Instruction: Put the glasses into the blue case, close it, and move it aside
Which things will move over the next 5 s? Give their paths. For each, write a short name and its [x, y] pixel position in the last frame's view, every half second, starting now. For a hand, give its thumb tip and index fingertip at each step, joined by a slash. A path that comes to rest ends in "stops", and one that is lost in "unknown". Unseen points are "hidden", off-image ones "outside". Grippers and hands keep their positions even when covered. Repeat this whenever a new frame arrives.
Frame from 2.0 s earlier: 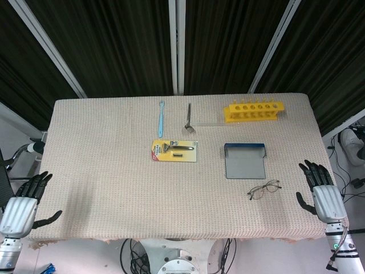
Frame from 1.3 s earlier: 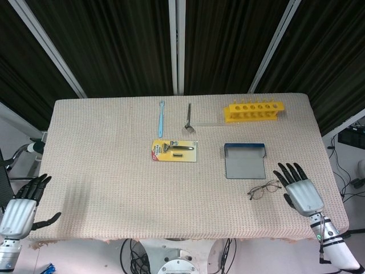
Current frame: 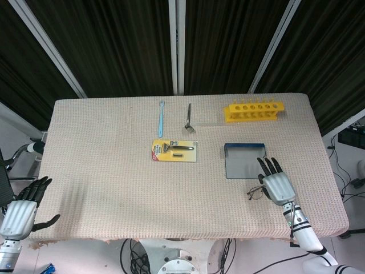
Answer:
wire-framed glasses: [263, 190] [263, 189] [259, 186] [252, 176] [243, 165] [243, 159] [244, 156] [243, 155] stops
right robot hand: [263, 187]/[259, 179] [260, 179]/[259, 178] [256, 177]/[256, 175] [252, 167]/[253, 164] [243, 156]/[244, 153] [244, 150]/[245, 147] [245, 148]/[246, 144] [244, 146]/[245, 143] [244, 150]/[244, 142] [244, 154]/[241, 130] [254, 181]/[248, 152]

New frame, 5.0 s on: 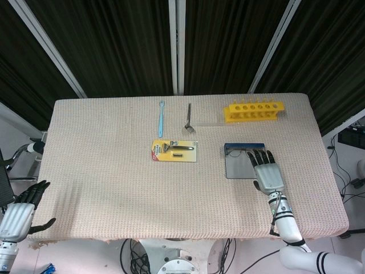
wire-framed glasses: [244, 152] [244, 152] [242, 151] [240, 144] [240, 144] [246, 159] [271, 178] [266, 180] [262, 178] hidden hidden
blue glasses case: [245, 161] [245, 161] [244, 159] [241, 150] [241, 148] [248, 159] [273, 176] [266, 178] [263, 176] stops
right robot hand: [254, 181]/[248, 152] [254, 180]/[246, 152] [252, 176]/[245, 149] [249, 165]/[242, 143] [246, 160]/[241, 147] [259, 164]/[257, 156] [289, 176]/[287, 170] [275, 176]/[277, 170] [271, 173]/[271, 167] [267, 173]/[264, 148] [273, 176]/[271, 147]

